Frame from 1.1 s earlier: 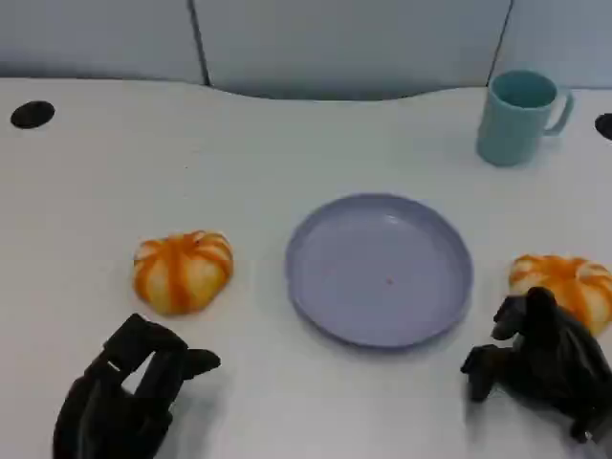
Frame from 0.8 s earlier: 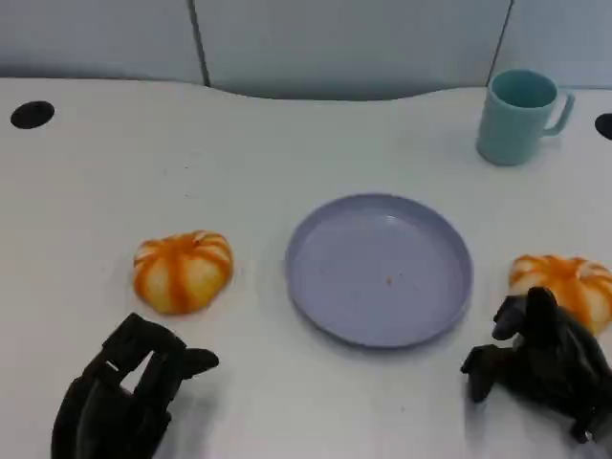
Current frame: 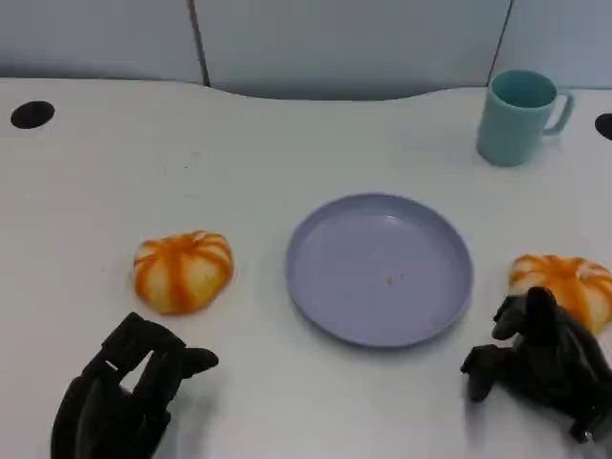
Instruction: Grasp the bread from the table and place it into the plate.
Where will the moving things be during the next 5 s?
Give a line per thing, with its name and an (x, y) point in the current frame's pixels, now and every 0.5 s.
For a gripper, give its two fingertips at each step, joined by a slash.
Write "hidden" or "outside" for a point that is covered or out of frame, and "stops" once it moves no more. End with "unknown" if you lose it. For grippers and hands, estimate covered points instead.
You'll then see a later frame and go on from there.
orange striped bread roll: (183, 272) (183, 272) (183, 272) (183, 272) (183, 271) (185, 267) (185, 265) (192, 269) (201, 251) (210, 216) (261, 173)
left gripper: (216, 360)/(183, 347) (204, 331)/(201, 311) (191, 329)/(224, 234) (169, 307)/(224, 202) (174, 292)/(214, 207) (179, 296)/(214, 218) (176, 301)/(207, 229) (179, 300)/(206, 238) (187, 285)/(211, 225) (195, 263)/(221, 195) (234, 214)/(273, 154)
right gripper: (475, 399)/(495, 335) (471, 400)/(491, 336) (466, 399)/(487, 335) (463, 398)/(483, 335) (462, 398)/(481, 334) (463, 400)/(482, 335) (465, 402)/(483, 337) (466, 405)/(485, 339) (463, 403)/(482, 337) (457, 399)/(476, 334) (456, 401)/(475, 336)

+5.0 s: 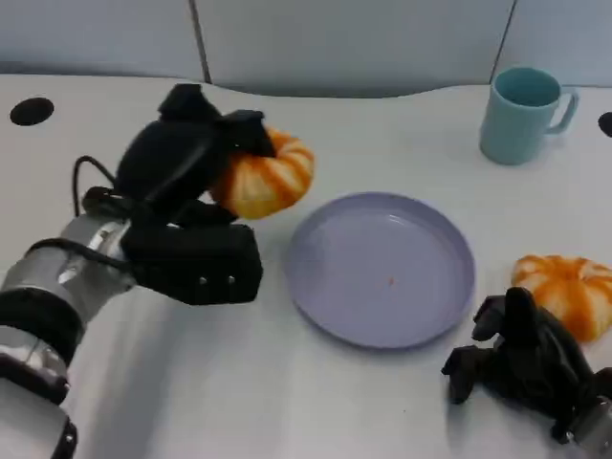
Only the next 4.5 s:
orange striped bread roll: (261, 173) (361, 195) (371, 242) (370, 279) (364, 292) stops
left gripper: (234, 214)/(273, 154) (321, 232)/(375, 181) (332, 264)/(388, 224) (333, 286)/(407, 226) (347, 264)/(403, 166) (321, 244)/(346, 161) (258, 244)/(265, 207) (227, 295)/(226, 279) (223, 351)/(212, 335) (223, 361)/(210, 344)
right gripper: (456, 401)/(475, 336) (460, 404)/(478, 339) (457, 406)/(477, 342) (456, 407)/(475, 343) (456, 408)/(475, 343) (459, 409)/(478, 344) (463, 409)/(481, 344) (464, 410)/(482, 345) (465, 411)/(483, 346) (473, 408)/(491, 342)

